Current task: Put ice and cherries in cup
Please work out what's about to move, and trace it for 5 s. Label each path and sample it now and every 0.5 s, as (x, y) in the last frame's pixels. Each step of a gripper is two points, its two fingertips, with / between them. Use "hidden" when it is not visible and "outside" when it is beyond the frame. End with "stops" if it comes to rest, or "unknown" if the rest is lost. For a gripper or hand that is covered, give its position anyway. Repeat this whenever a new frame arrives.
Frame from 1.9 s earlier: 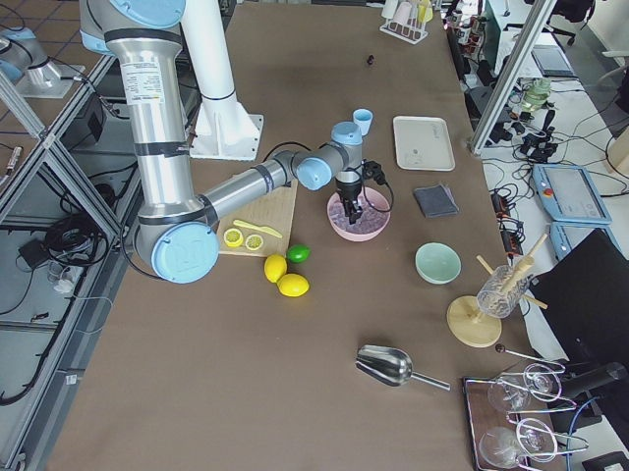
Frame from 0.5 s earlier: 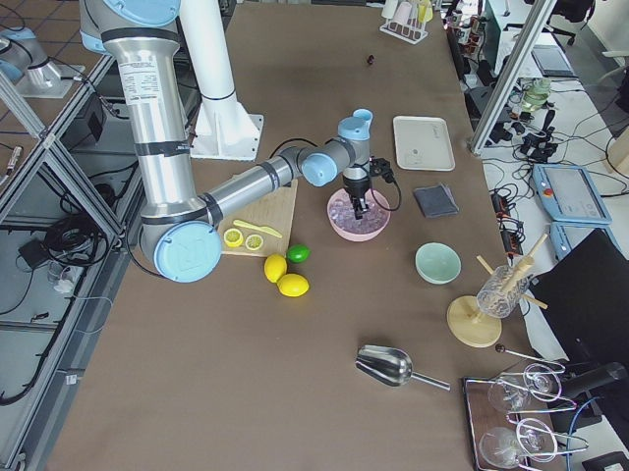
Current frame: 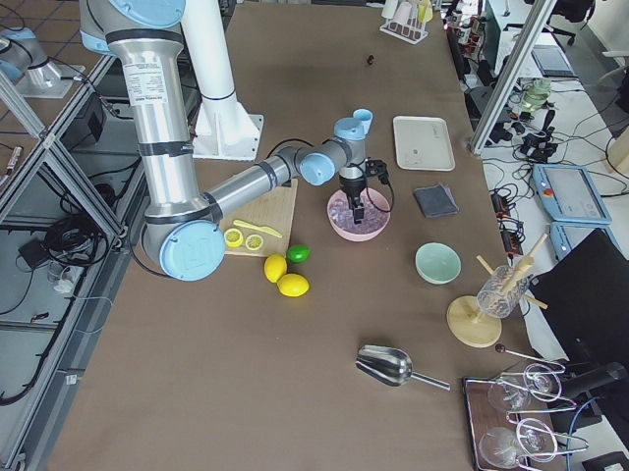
clear ice cube: (350, 224) (350, 224) (350, 224) (350, 224) (350, 224) (350, 224) (351, 222) (361, 204) (375, 179) (382, 154) (387, 129)
robot's right gripper: (351, 208)/(357, 223) (350, 206)/(354, 224) (349, 207)/(352, 224) (349, 211)/(351, 225) (349, 213)/(351, 228) (348, 219)/(349, 227) (352, 217)/(353, 222) (360, 210)/(361, 215) (378, 183)/(379, 189) (400, 132)/(401, 138) (404, 106)/(405, 111)

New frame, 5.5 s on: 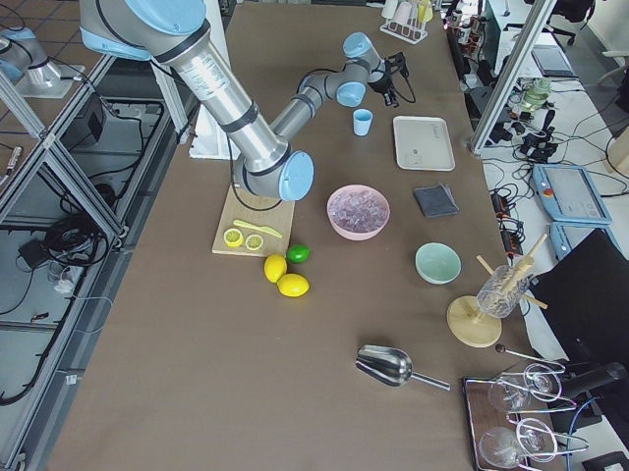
clear ice cube: (392, 105) (382, 103) (372, 102) hidden hidden hidden hidden hidden hidden hidden hidden
robot's left gripper: outside outside outside outside outside outside outside (387, 5)/(386, 11) (381, 18)/(381, 25) (378, 36)/(376, 43) (375, 47)/(372, 55)
robot's right gripper: (398, 102)/(399, 107) (378, 93)/(380, 98) (377, 100)/(379, 105) (376, 108)/(378, 113) (374, 98)/(379, 114) (393, 104)/(400, 124) (408, 127)/(417, 150) (405, 175)/(416, 199) (395, 199)/(407, 225) (391, 202)/(403, 228) (391, 203)/(403, 230)

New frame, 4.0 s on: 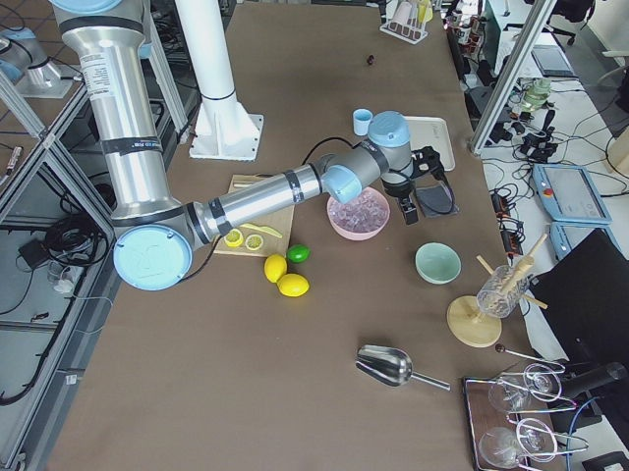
robot's left gripper: (381, 17)/(381, 24) (378, 34)/(376, 42) (375, 47)/(372, 55) (373, 45)/(371, 53) (372, 47)/(371, 54) stops

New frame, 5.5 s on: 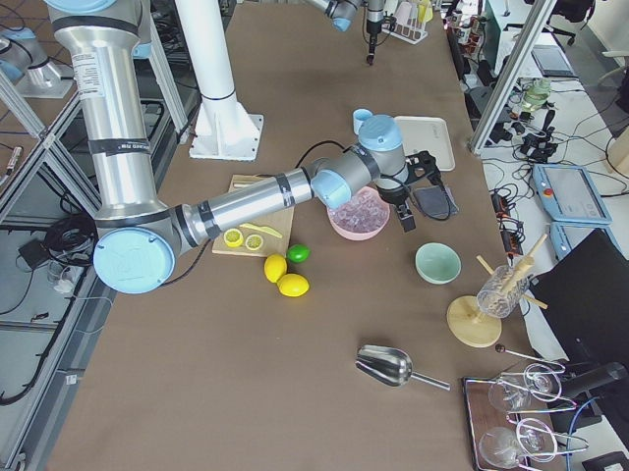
dark red cherries: (371, 61) (377, 55) (381, 56) (384, 69) (387, 83) (372, 104) (364, 115) stops
robot's left gripper: (370, 54)/(369, 59) (371, 55)/(371, 57) (387, 39)/(387, 40) (402, 39)/(402, 40) (389, 76)/(389, 76) (372, 102)/(371, 103) (365, 108)/(364, 109) (369, 105)/(368, 107) (370, 103)/(367, 107) (375, 84)/(372, 91) (388, 41)/(386, 47)

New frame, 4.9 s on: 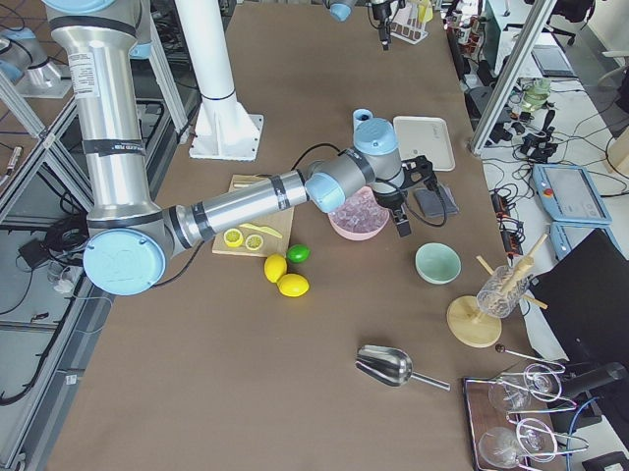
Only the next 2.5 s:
robot's left gripper: (387, 46)/(385, 53) (390, 13)/(388, 21) outside/(387, 4) stops
robot's right gripper: (393, 208)/(404, 234) (393, 213)/(404, 240) (393, 219)/(404, 245) (394, 219)/(404, 246) (393, 224)/(403, 251) (393, 225)/(402, 253)

